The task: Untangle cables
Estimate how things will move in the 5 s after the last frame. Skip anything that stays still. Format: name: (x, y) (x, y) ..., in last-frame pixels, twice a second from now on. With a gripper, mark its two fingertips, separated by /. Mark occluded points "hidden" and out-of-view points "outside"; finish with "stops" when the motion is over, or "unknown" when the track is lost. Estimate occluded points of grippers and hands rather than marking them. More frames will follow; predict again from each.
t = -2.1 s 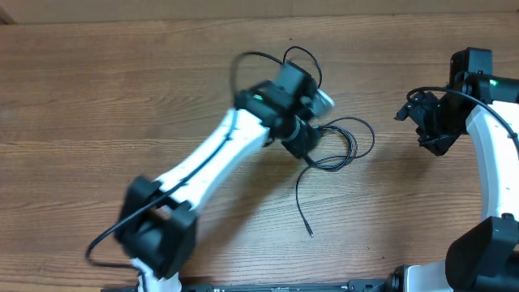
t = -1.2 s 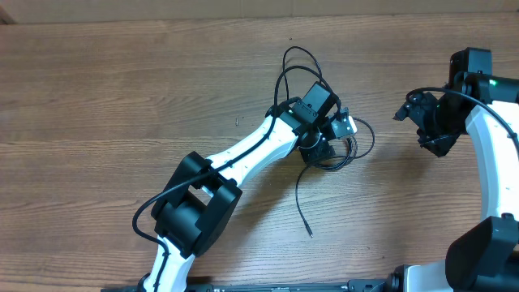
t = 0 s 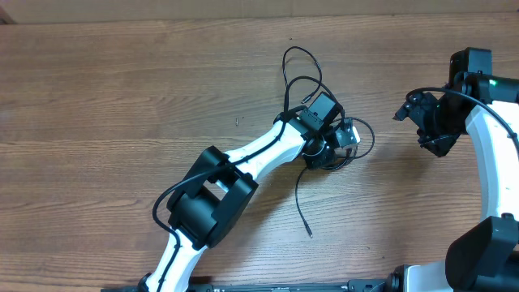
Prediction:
thin black cable: (315, 136) (313, 136) (303, 119) (298, 112) (294, 114) (261, 97) (212, 67) (114, 88) (69, 112) (78, 120) (81, 124)
coiled black cable with silver plug: (332, 148) (332, 147) (325, 127) (323, 120) (326, 119) (342, 122) (365, 127) (365, 132) (361, 123) (361, 93) (402, 59)
robot's left gripper: (326, 148)/(330, 161) (322, 156)/(322, 156) (313, 108)/(313, 108) (310, 112)/(310, 112) (298, 113)/(298, 113) (265, 99)/(265, 100) (111, 36)/(111, 36) outside outside (2, 91)/(2, 91) (25, 96)/(25, 96)
robot's right gripper: (397, 119)/(422, 143) (395, 123)/(421, 148) (381, 128)/(405, 154) (336, 124)/(359, 138) (341, 133)/(341, 133) (403, 110)/(403, 110) (421, 128)/(421, 128) (440, 142)/(440, 142) (432, 141)/(432, 141) (411, 71)/(411, 71) outside

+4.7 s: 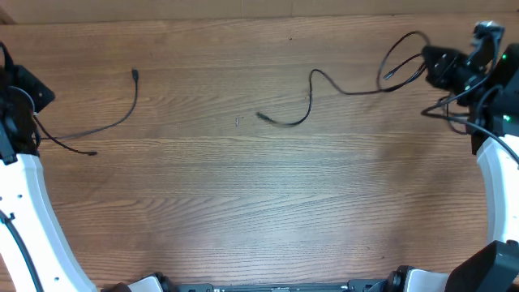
thin black cable: (81, 123) (81, 124) (81, 124) (82, 125) (87, 110) (125, 78) (205, 60) (277, 72) (330, 103) (352, 132) (339, 146)
coiled black cable with silver plug: (361, 81) (430, 45) (477, 20) (453, 36) (436, 51) (417, 68) (422, 70) stops
robot's left gripper: (19, 94)/(19, 94) (27, 98)/(27, 97) (28, 99)/(28, 99) (31, 101)/(31, 100) (43, 86)/(43, 86) outside outside (316, 12)/(316, 12) (336, 59)/(336, 59) (420, 126)/(420, 126) (390, 125)/(391, 125)
robot's right gripper: (430, 47)/(430, 47) outside outside outside (401, 15)/(437, 21) outside outside outside outside (509, 0)/outside (510, 8)/outside

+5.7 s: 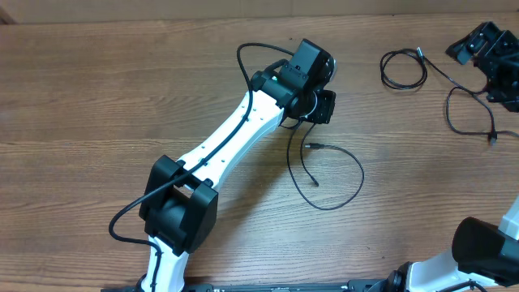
thin black cable: (321, 166) (324, 167) (327, 168) (329, 169) (329, 169) (324, 165) (395, 165) (437, 166) (446, 167) (451, 167) (451, 167)
robot's left gripper: (328, 112)/(329, 112) (317, 130)/(351, 142) (265, 72)/(307, 81) (241, 64)/(286, 72) stops
robot's right gripper: (451, 53)/(486, 86) (445, 61)/(478, 94) (391, 99)/(425, 124) (358, 153)/(386, 168) (351, 172)/(367, 179) (359, 167)/(359, 167) (439, 185)/(439, 185) (477, 201)/(477, 201) (482, 174)/(496, 213) (472, 107)/(503, 142) (441, 143)/(485, 160)

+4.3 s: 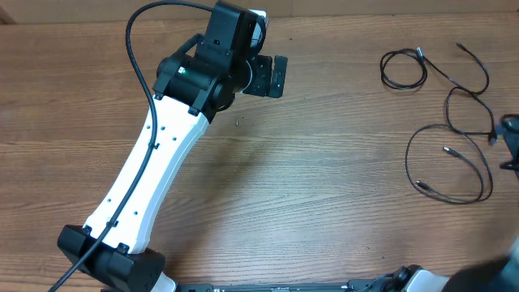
robot's right gripper: (502, 126)/outside (444, 119)/(484, 141) (414, 157)/(461, 161) (392, 167)/(444, 155) (409, 151)/(466, 144) (415, 146)/(470, 145) (398, 157)/(446, 156) (386, 157)/(430, 156) (382, 158)/(425, 158) (379, 161)/(420, 161) (372, 164)/(415, 160)

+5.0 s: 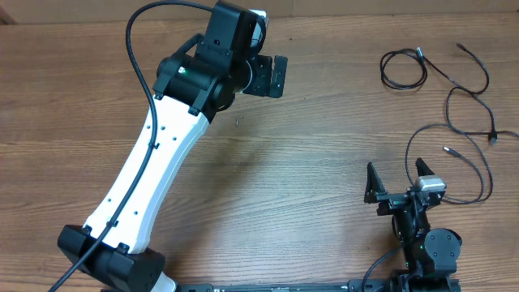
robot's left gripper: (237, 66)/(282, 73) (237, 66)/(282, 73) (237, 65)/(282, 72) (168, 71)/(222, 78) (89, 147)/(151, 143) (107, 194)/(158, 186) (126, 170)/(171, 166) (136, 171)/(180, 170) stops

